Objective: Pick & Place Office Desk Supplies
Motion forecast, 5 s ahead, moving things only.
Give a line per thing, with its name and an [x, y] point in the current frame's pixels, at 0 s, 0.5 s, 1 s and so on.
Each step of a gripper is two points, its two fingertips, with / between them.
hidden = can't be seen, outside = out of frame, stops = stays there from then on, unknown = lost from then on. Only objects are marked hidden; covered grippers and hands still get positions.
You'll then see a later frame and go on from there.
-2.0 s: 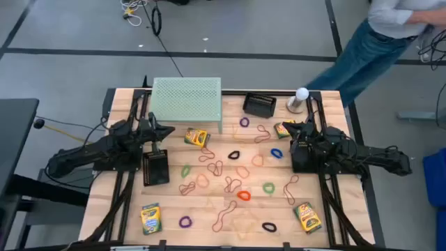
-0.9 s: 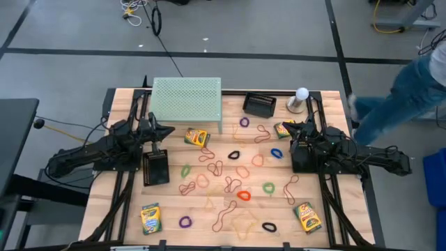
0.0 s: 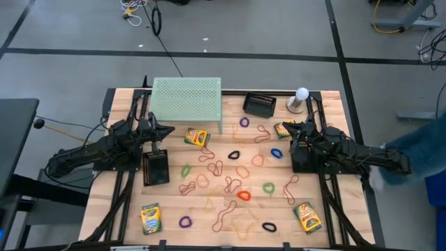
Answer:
black plastic basket: [156, 167] [156, 167] [156, 167] [156, 167] [156, 167] [156, 167] [155, 167] [153, 167] [170, 161] [186, 142] [178, 99]
robot's left gripper: [175, 128]/[175, 128] [170, 122]/[170, 123] [165, 124]/[165, 125] [178, 127]/[178, 128] [179, 141]/[179, 141] [167, 160]/[168, 161] [164, 165]/[171, 168] [164, 168]/[168, 170] [177, 171]/[177, 171] [186, 151]/[186, 152] [176, 106]/[176, 107]

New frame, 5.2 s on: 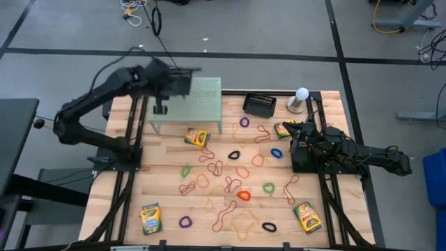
robot's left gripper: [172, 91]/[172, 92] [168, 90]/[168, 91] [168, 92]/[168, 93] [167, 90]/[167, 93] [166, 88]/[167, 92] [163, 84]/[163, 88] [174, 97]/[174, 97] [211, 116]/[211, 117] [227, 129]/[227, 130] [214, 123]/[214, 123] [207, 123]/[207, 123]
robot's right gripper: [282, 123]/[283, 122] [282, 123]/[283, 122] [282, 123]/[283, 122] [282, 123]/[283, 122] [282, 123]/[283, 122] [282, 123]/[283, 122] [282, 123]/[283, 122] [282, 123]/[283, 122] [282, 123]/[283, 122] [292, 112]/[293, 111] [291, 113]/[292, 112]

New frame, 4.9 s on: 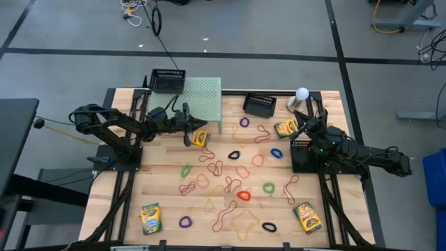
black plastic basket: [259, 105] [259, 105] [259, 105] [259, 105] [259, 105] [258, 98] [236, 83] [214, 74] [209, 78] [206, 80] [203, 83]
robot's left gripper: [207, 123]/[207, 123] [201, 119]/[201, 119] [196, 119]/[196, 119] [197, 119]/[197, 119] [197, 118]/[198, 118] stops
robot's right gripper: [293, 111]/[295, 110] [294, 110]/[295, 109] [271, 101]/[271, 101] [256, 117]/[258, 114] [258, 117]/[261, 112] [260, 113]/[260, 112] [236, 81]/[236, 81] [216, 86]/[217, 85] [211, 90]/[211, 89] [210, 91]/[210, 90] [208, 91]/[209, 87]

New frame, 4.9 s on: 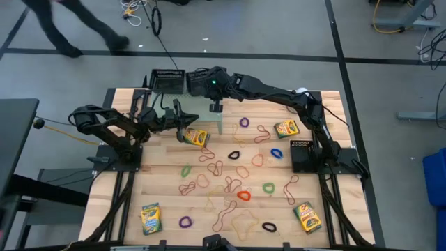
robot's left gripper: [199, 116]/[199, 117] [199, 116]/[199, 117] [199, 114]/[199, 114] [199, 114]/[199, 114] [199, 114]/[199, 114] [199, 114]/[199, 114] [199, 114]/[199, 114] [199, 114]/[199, 114] [201, 120]/[201, 120] [203, 122]/[203, 123] [203, 124]/[203, 125]
robot's right gripper: [209, 91]/[209, 87] [220, 83]/[220, 80] [226, 90]/[226, 90] [221, 95]/[221, 95] [224, 87]/[224, 86] [221, 92]/[221, 91] [226, 89]/[226, 89] [213, 99]/[214, 99] [234, 123]/[234, 123] [263, 138]/[263, 137] [276, 158]/[277, 158]

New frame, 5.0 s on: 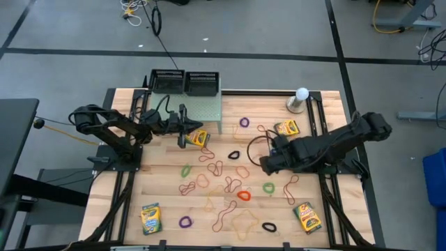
black plastic basket: [304, 156] [304, 156] [304, 156] [304, 156] [304, 156] [304, 156] [304, 156] [293, 152] [276, 146] [259, 139] [241, 144]
robot's right gripper: [276, 158]/[277, 158] [286, 165]/[287, 165] [287, 163]/[290, 163] [284, 164]/[290, 164] [289, 159]/[295, 159] [287, 152]/[293, 153] [290, 154]/[296, 154] [291, 158]/[292, 158] [288, 151]/[289, 151] [257, 148]/[257, 148] [225, 157]/[225, 156]

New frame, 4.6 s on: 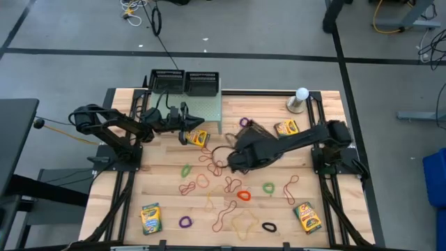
black plastic basket: [255, 138] [237, 145] [219, 152] [211, 155] stops
robot's left gripper: [204, 120]/[204, 120] [204, 120]/[204, 121] [204, 120]/[204, 121] [204, 121]/[204, 121] [205, 129]/[204, 129] [216, 134]/[215, 134] [216, 153]/[216, 153] [212, 158]/[212, 159] [213, 163]/[214, 168] [213, 158]/[215, 166] [214, 158]/[216, 167]
robot's right gripper: [249, 150]/[249, 149] [223, 159]/[223, 159] [215, 165]/[215, 164] [214, 168]/[214, 162] [230, 154]/[230, 153] [242, 129]/[243, 128] [251, 128]/[251, 128] [254, 121]/[255, 120] stops

